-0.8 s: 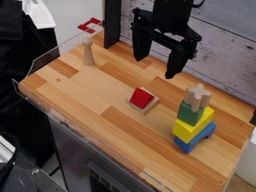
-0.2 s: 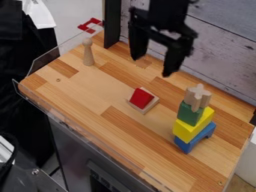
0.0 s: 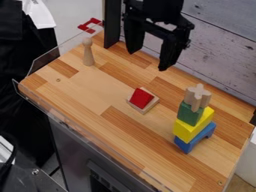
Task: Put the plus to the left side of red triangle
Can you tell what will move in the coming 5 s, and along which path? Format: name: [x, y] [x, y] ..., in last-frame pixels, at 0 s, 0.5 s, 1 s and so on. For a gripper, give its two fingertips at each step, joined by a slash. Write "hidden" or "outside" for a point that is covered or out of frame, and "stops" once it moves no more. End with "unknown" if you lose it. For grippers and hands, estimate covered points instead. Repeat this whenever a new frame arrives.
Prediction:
wooden plus-shaped block: [198, 97] [198, 97] [198, 97] [198, 97] [198, 97] [195, 96] [186, 82] [151, 64] [119, 68] [117, 77] [118, 79]
black robot gripper: [133, 52]/[164, 69] [145, 58]/[176, 80] [157, 67]/[188, 92] [166, 80]/[197, 105] [176, 92]/[206, 116] [181, 92]/[203, 108] [177, 79]/[195, 89] [142, 63]/[160, 70] [112, 67]/[126, 73] [112, 72]/[128, 80] [116, 66]/[136, 77]

